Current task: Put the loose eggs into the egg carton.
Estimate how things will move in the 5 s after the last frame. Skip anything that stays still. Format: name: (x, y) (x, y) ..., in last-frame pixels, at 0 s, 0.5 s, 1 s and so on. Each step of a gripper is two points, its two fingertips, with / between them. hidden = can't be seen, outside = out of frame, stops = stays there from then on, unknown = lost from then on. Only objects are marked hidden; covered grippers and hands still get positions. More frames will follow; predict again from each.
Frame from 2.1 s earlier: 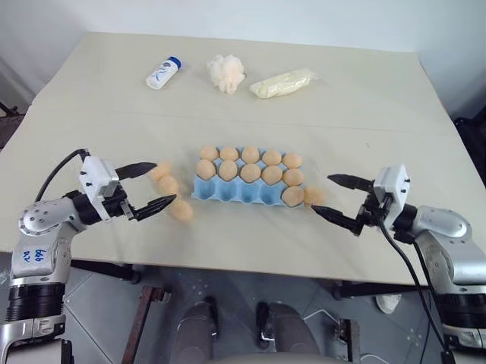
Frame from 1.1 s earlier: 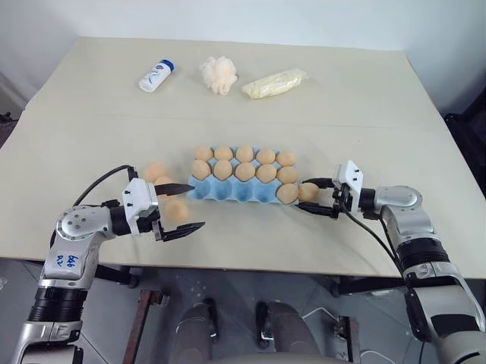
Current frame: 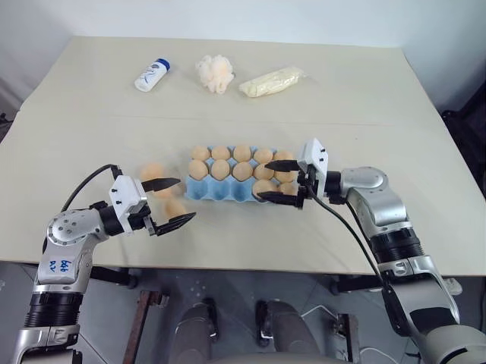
brown egg: (264, 190) (265, 191) (265, 193) (266, 191) (270, 192) (275, 192) (277, 190) (273, 190) stops
brown egg: (174, 209) (176, 210) (175, 212) (178, 210) (182, 214) (243, 184) (248, 180) (250, 190) stops
brown egg: (162, 187) (162, 187) (161, 189) (163, 187) (168, 185) (174, 183) (176, 181) (171, 182) stops
brown egg: (153, 172) (153, 171) (151, 174) (154, 172) (159, 170) (165, 168) (168, 167) (162, 170) (162, 169) (160, 170) (156, 165)
left gripper: (181, 180)/(197, 213) (133, 201)/(154, 229) (144, 204)/(168, 228) (177, 197)/(200, 219) (178, 203)/(200, 217) (239, 174)/(259, 194) (246, 169)/(264, 191) (232, 168)/(247, 199) (142, 196)/(168, 219) (137, 182)/(167, 202) (172, 171)/(195, 189)
right gripper: (264, 165)/(257, 194) (287, 180)/(283, 214) (298, 190)/(294, 227) (294, 191)/(290, 229) (294, 194)/(289, 231) (308, 192)/(297, 227) (323, 196)/(308, 230) (323, 196)/(309, 230) (285, 177)/(276, 218) stops

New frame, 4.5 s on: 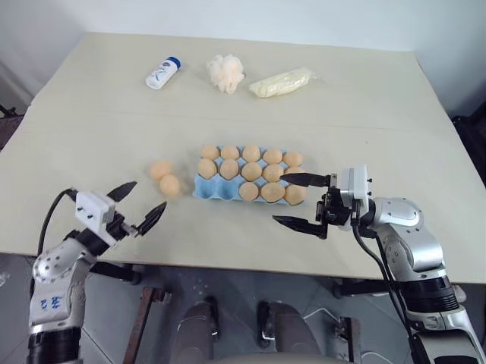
brown egg: (169, 185) (170, 184) (171, 186) (197, 185) (231, 186) stops
brown egg: (160, 170) (156, 165) (144, 155) (150, 156) (157, 162) (155, 161) (152, 160) (149, 159) (153, 160) (181, 178) (187, 181)
left gripper: (137, 182)/(167, 202) (172, 171)/(195, 189) (175, 174)/(188, 184) (197, 166)/(212, 185) (226, 160)/(244, 190) (171, 172)/(195, 194) (109, 190)/(141, 204) (132, 145)/(162, 157) (150, 147)/(174, 157) (181, 147)/(196, 161) (202, 157)/(218, 182)
right gripper: (279, 177)/(272, 216) (283, 179)/(273, 218) (288, 178)/(277, 216) (293, 180)/(281, 217) (299, 182)/(286, 218) (294, 182)/(282, 218) (288, 181)/(279, 219) (289, 181)/(279, 218) (293, 181)/(281, 218) stops

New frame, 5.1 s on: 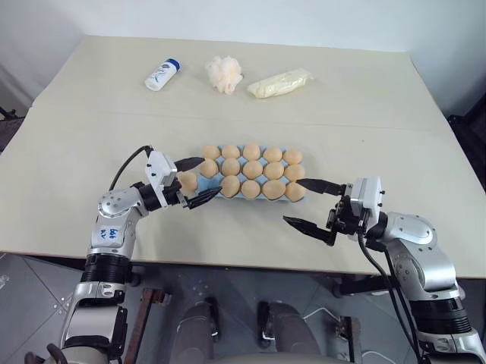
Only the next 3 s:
brown egg: (187, 181) (188, 180) (185, 180) (185, 180) (193, 180) (199, 181) (205, 182)
left gripper: (205, 159)/(222, 187) (155, 152)/(178, 172) (182, 155)/(201, 177) (181, 166)/(198, 187) (191, 163)/(206, 184) (199, 161)/(213, 183) (207, 158)/(219, 181)

